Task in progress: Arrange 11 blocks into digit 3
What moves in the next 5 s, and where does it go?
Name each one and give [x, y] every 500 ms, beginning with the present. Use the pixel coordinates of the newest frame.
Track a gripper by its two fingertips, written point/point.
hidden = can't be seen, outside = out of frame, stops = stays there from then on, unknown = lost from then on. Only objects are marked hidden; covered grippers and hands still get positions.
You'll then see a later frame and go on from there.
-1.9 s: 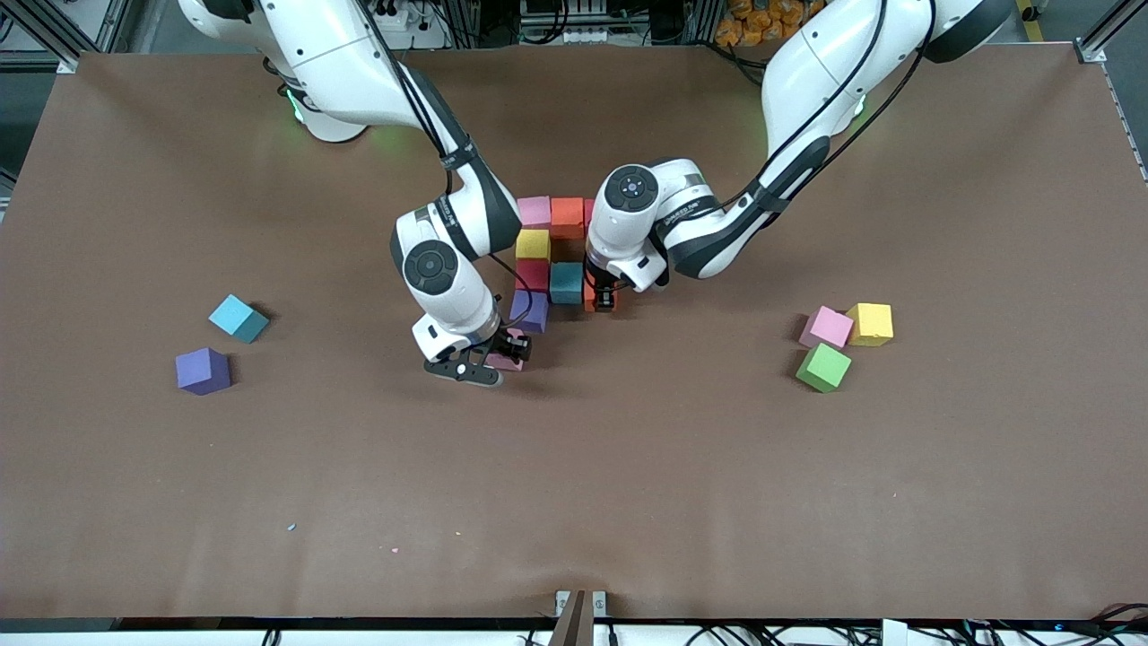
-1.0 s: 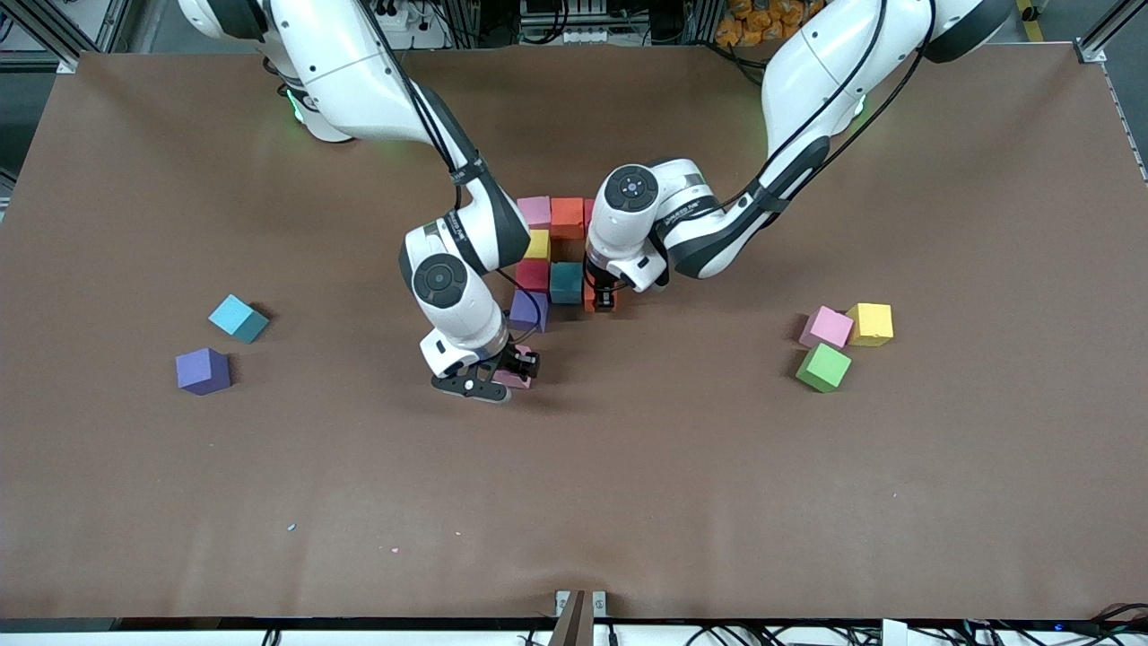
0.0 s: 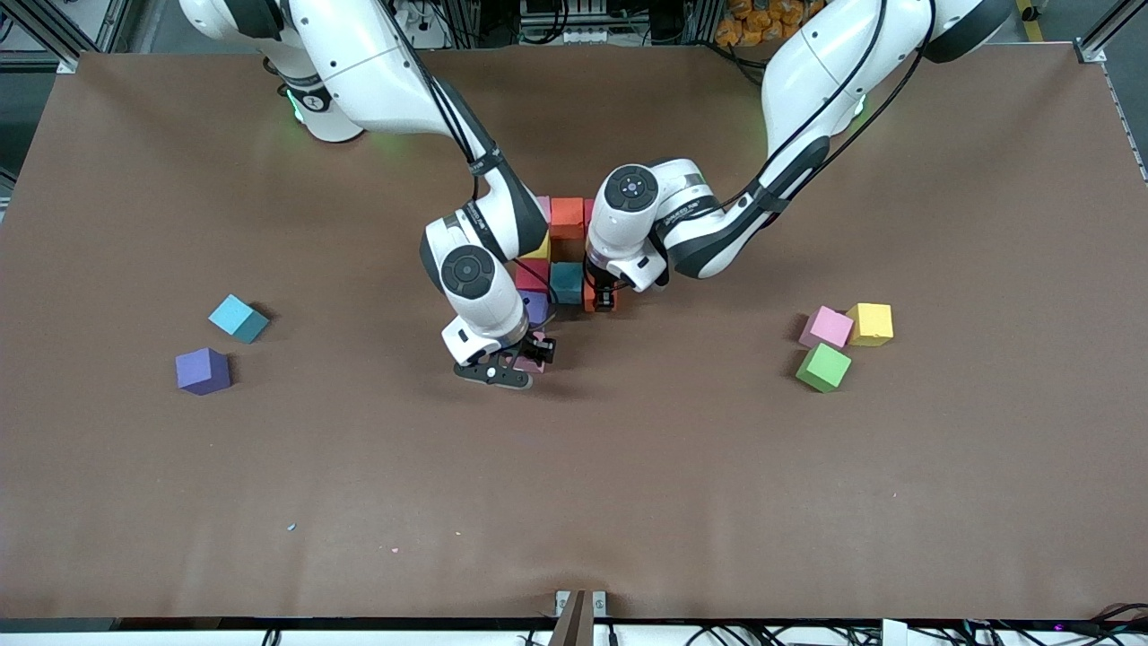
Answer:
robot's left gripper: [598, 304]/[596, 278] [597, 303]/[595, 276] [596, 304]/[594, 272] [598, 306]/[596, 264] [601, 302]/[600, 260] [619, 306]/[616, 261] [637, 312]/[633, 265] [640, 320]/[638, 271] [654, 338]/[659, 289] [678, 357]/[700, 312] [708, 362]/[751, 333]
robot's right gripper: [513, 358]/[539, 362] [513, 352]/[539, 356] [512, 349]/[539, 353] [512, 344]/[538, 348] [501, 335]/[542, 342] [503, 334]/[547, 343] [480, 329]/[528, 341] [430, 333]/[482, 341] [368, 333]/[425, 334] [238, 309]/[302, 294] [114, 251]/[184, 226]

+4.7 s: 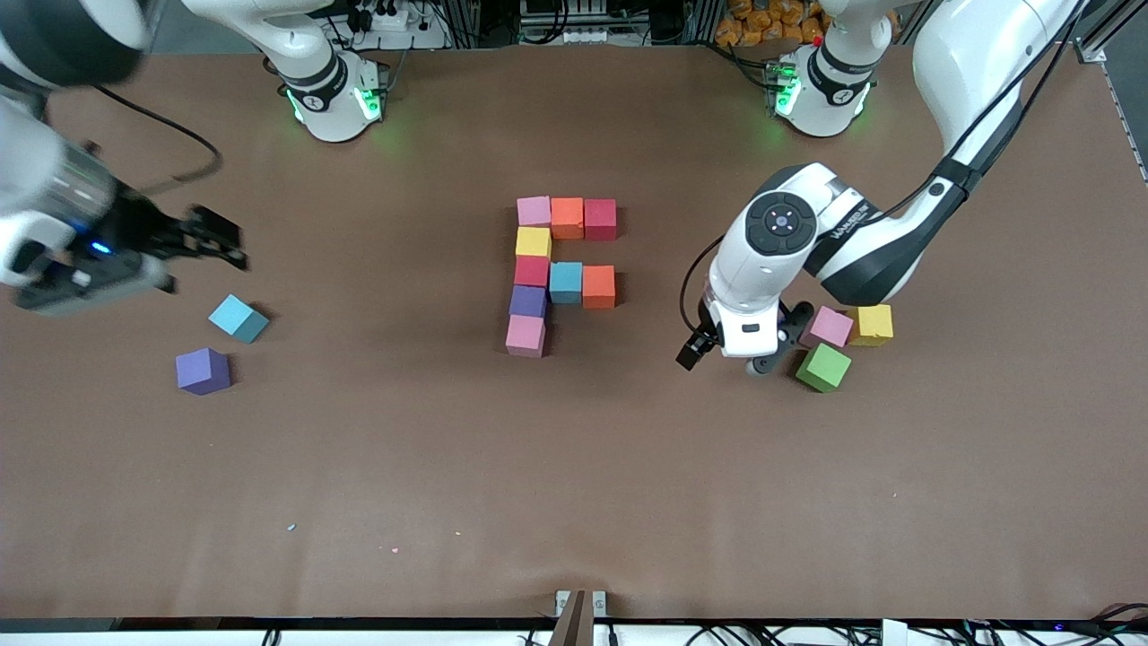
green cube: [823, 368] [823, 368] [823, 368] [823, 368] [823, 368] [823, 368] [823, 368] [823, 368] [823, 368] [813, 369] [763, 368]
robot's left gripper: [690, 361]/[722, 322] [730, 364]/[779, 344] [755, 361]/[810, 358] [781, 352]/[834, 366] [794, 343]/[843, 364] [804, 350]/[851, 372] [810, 359]/[857, 381] [804, 360]/[850, 381] [809, 365]/[845, 381] [801, 372]/[831, 380] [750, 372]/[779, 369]
robot's right gripper: [181, 287]/[248, 266] [93, 234]/[166, 207] [128, 254]/[196, 231] [122, 253]/[191, 231] [121, 252]/[191, 229] [109, 254]/[181, 233] [72, 248]/[142, 233] stops

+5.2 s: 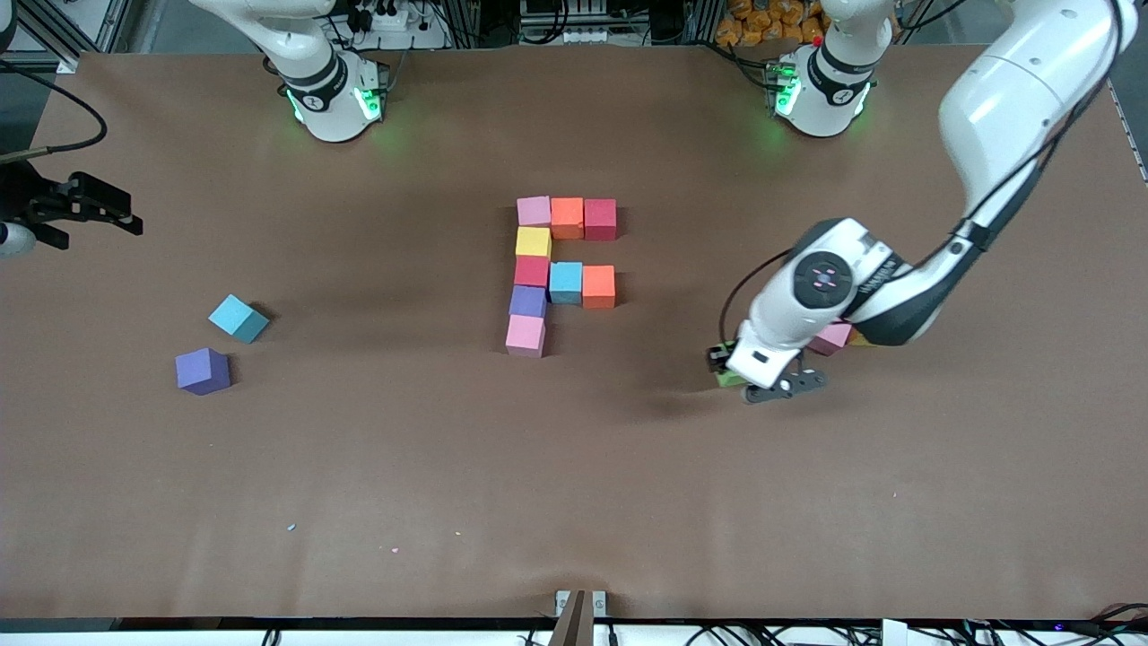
green cube: [734, 364] [669, 358] [628, 359] [604, 358] [586, 356] [576, 352] [571, 346] [565, 341] stops
robot's left gripper: [719, 370]/[748, 363] [659, 367]/[682, 349] [620, 371]/[631, 344] [602, 374]/[605, 345] [582, 370]/[581, 342] [576, 367]/[574, 340] [570, 361]/[569, 334] [565, 355]/[563, 328] stops

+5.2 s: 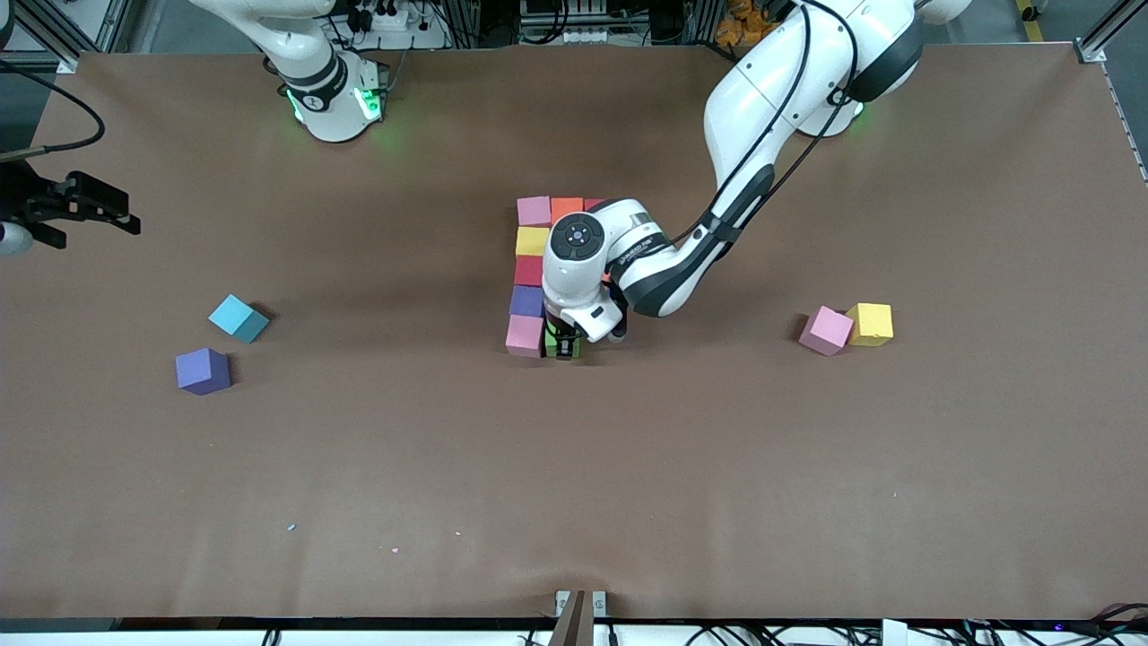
robot's left gripper: [562, 352]/[563, 326] [562, 352]/[562, 326] [561, 353]/[562, 326] [557, 360]/[562, 318] [551, 361]/[556, 318] [551, 360]/[556, 315] [584, 366]/[596, 320] [650, 372]/[677, 328] [731, 370]/[777, 340] [790, 349]/[845, 345] [800, 324]/[850, 341]

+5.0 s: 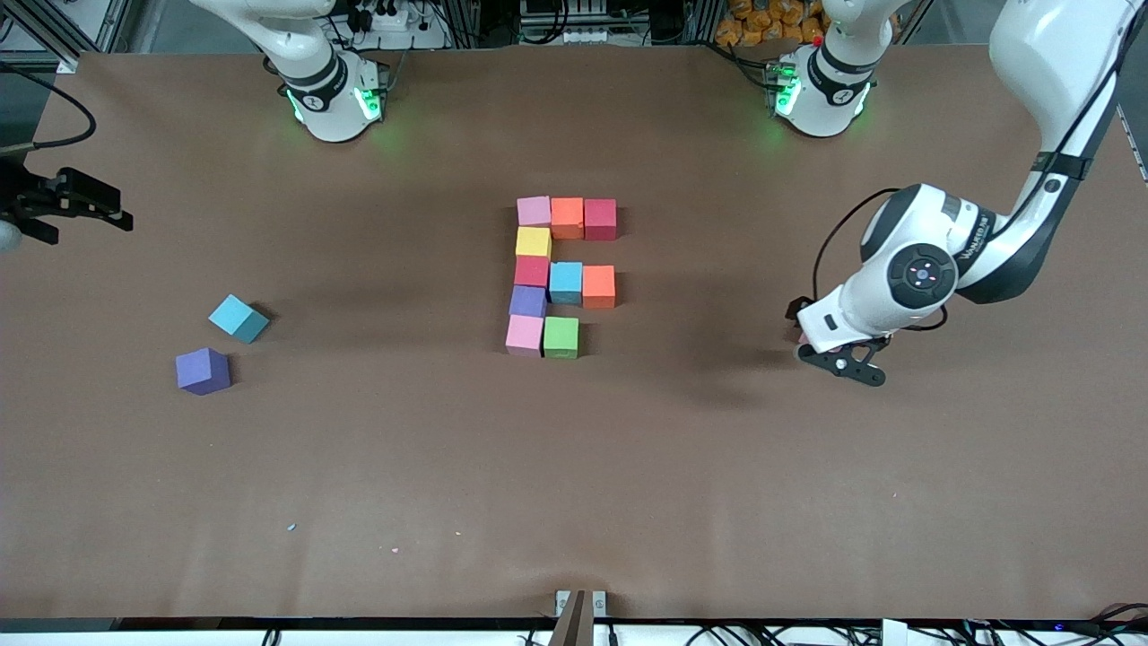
pink cube: [825, 330] [825, 330] [825, 330] [825, 330] [825, 330] [823, 331] [795, 335] [745, 341] [689, 344] [658, 339] [637, 334]
robot's left gripper: [799, 325]/[850, 341] [807, 319]/[853, 341] [811, 318]/[856, 341] [811, 322]/[855, 343] [803, 320]/[848, 338] [806, 319]/[840, 331] [805, 328]/[836, 336] [735, 336]/[766, 337] [672, 343]/[702, 333] [641, 340]/[663, 320] [626, 344]/[636, 315]

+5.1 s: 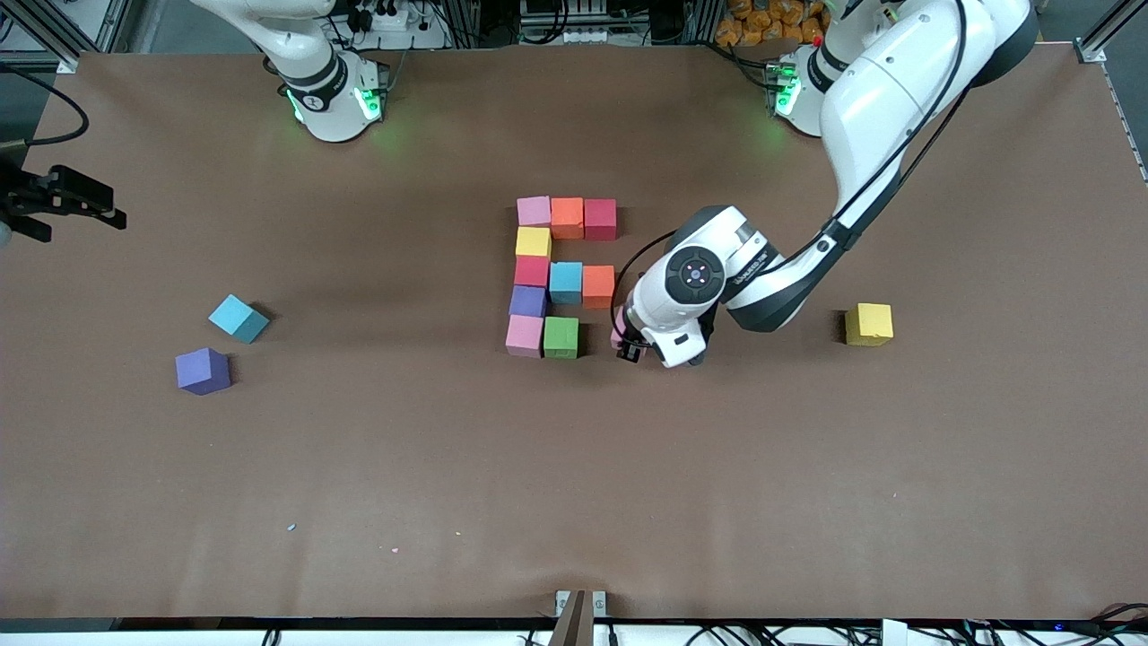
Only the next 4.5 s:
pink cube: [633, 334] [622, 338] [610, 341] [600, 344] stops
robot's left gripper: [624, 346]/[632, 316] [610, 358]/[611, 327] [600, 366]/[597, 336] [596, 361]/[594, 331] [593, 356]/[592, 326] [591, 354]/[590, 325] [591, 354]/[590, 325] [590, 359]/[590, 318] [586, 362]/[586, 316] [603, 367]/[611, 319]

